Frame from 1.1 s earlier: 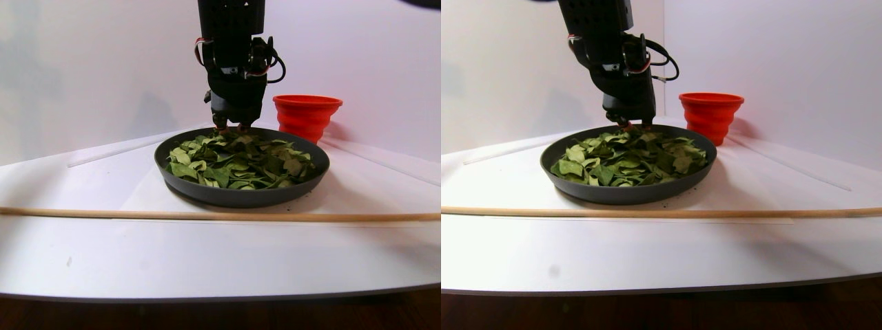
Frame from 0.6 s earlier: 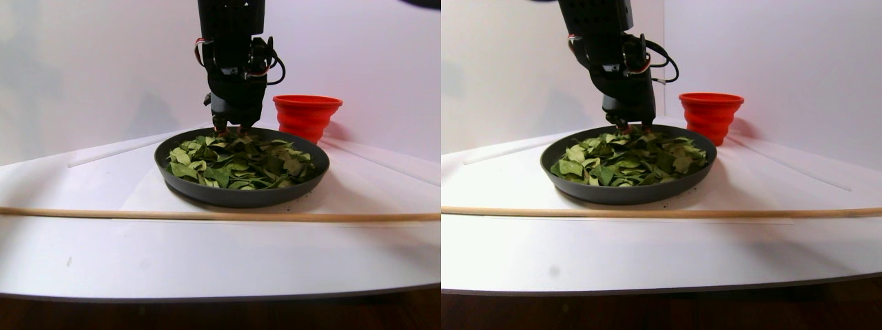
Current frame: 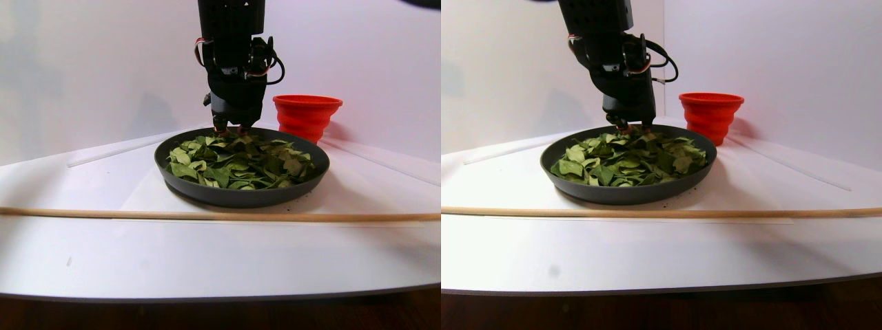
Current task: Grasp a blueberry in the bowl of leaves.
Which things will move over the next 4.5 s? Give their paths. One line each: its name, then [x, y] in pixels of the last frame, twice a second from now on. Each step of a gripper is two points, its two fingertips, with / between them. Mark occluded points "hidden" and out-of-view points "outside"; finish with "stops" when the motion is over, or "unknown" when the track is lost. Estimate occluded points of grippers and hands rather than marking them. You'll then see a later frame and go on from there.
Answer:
gripper: [222, 133]/[245, 132] [222, 133]/[245, 132] [221, 131]/[244, 130] [223, 134]/[247, 132] [227, 139]/[251, 136] [230, 143]/[255, 140] stops

